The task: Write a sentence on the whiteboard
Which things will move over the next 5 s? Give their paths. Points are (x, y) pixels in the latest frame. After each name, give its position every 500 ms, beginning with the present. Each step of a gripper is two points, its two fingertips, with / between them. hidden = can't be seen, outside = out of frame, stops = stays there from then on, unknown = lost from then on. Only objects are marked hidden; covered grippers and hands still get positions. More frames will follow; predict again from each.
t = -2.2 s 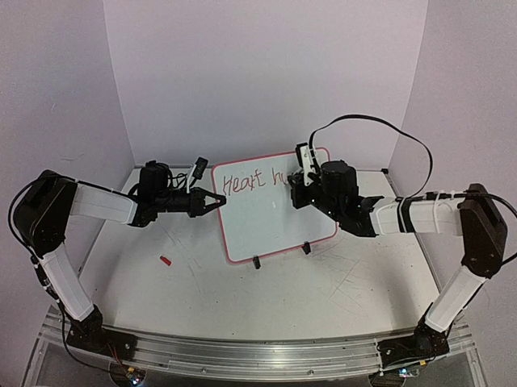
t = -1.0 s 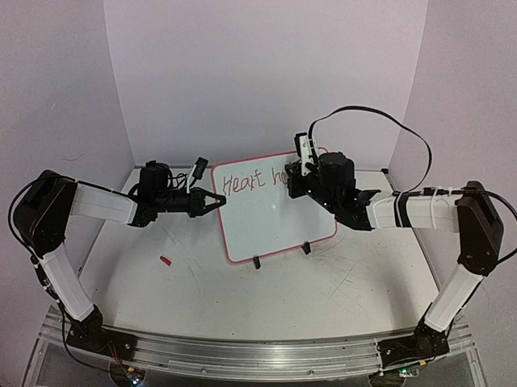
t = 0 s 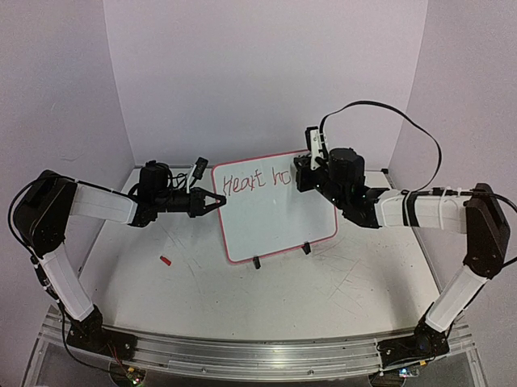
red marker: (296, 162) (295, 162) (295, 167) (298, 176) (304, 168) (301, 172) (305, 171) (304, 167) (301, 167) (305, 174) (312, 168)
robot's right gripper: (296, 159)/(299, 159) (295, 159)/(298, 159) (296, 164)/(298, 164) (299, 174)/(301, 173) (304, 164)/(306, 164) (301, 169)/(303, 169) (306, 167)/(309, 167) (304, 162)/(307, 162) (301, 165)/(303, 164) (305, 173)/(308, 172) (313, 162)/(316, 162)

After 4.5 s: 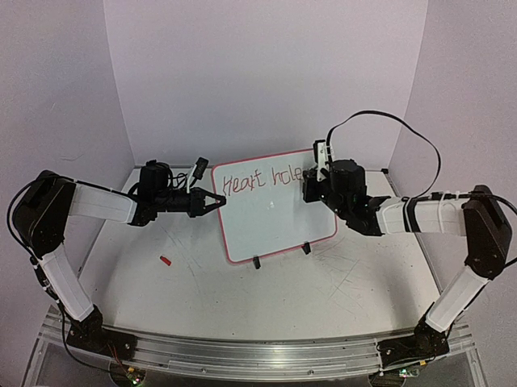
red marker: (305, 175) (312, 168) (312, 166) (311, 167) (310, 168) (308, 166) (305, 159) (305, 159) (308, 172) (313, 174) (312, 167)
robot's right gripper: (306, 173)/(308, 172) (314, 162)/(316, 162) (312, 163)/(315, 163) (310, 165)/(313, 165) (310, 166)/(312, 166) (307, 162)/(310, 162) (306, 154)/(308, 154) (305, 154)/(308, 153) (309, 169)/(311, 169) (314, 169)/(317, 169) (312, 164)/(315, 163)

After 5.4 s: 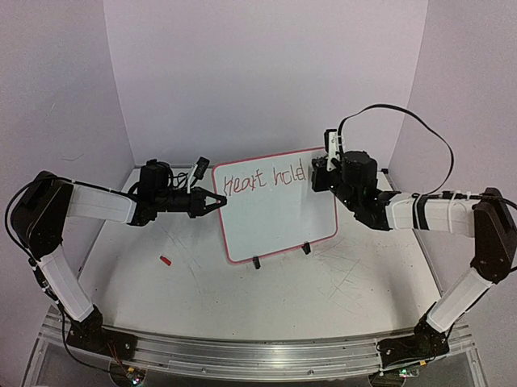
red marker: (314, 164) (313, 165) (311, 166) (312, 172) (313, 175) (308, 178) (300, 183) (264, 199) (256, 202) (247, 207) (241, 205)
robot's right gripper: (314, 161)/(317, 161) (312, 163)/(315, 162) (311, 164)/(313, 164) (315, 170)/(317, 170) (313, 172)/(316, 172) (328, 154)/(330, 154) (296, 184)/(299, 183) (259, 199)/(261, 197) (253, 200)/(255, 198) (244, 203)/(246, 202) (238, 206)/(240, 205)

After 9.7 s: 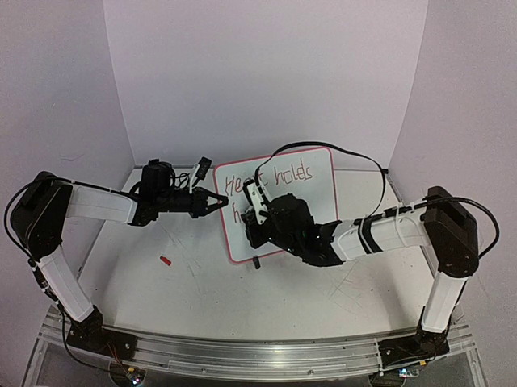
red marker: (245, 219) (248, 215) (254, 204) (252, 205) (249, 208) (248, 210) (249, 211) (250, 209) (252, 205) (252, 205) (255, 201)
robot's right gripper: (244, 215)/(247, 214) (249, 209)/(251, 208) (254, 200)/(256, 199) (252, 202)/(255, 201) (247, 206)/(249, 205) (247, 208)/(250, 207) (249, 209)/(251, 208) (251, 206)/(253, 205) stops

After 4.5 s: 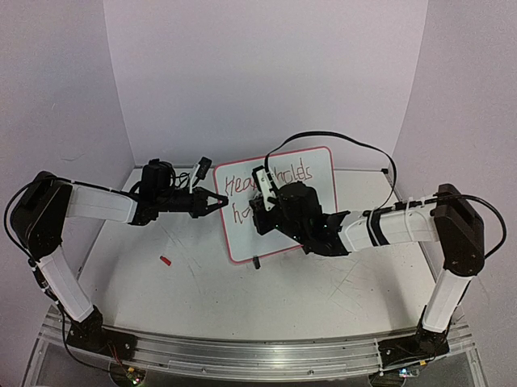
red marker: (252, 205) (255, 201) (258, 198) (260, 196) (258, 200) (258, 214) (256, 214) (257, 206) (260, 203) stops
robot's right gripper: (253, 201)/(255, 200) (253, 205)/(256, 203) (263, 198)/(266, 197) (258, 194)/(261, 193) (256, 197)/(259, 196) (257, 215)/(260, 213) (255, 211)/(257, 210) (256, 203)/(258, 202) (259, 199)/(261, 198) (264, 199)/(267, 198) (260, 202)/(263, 201)

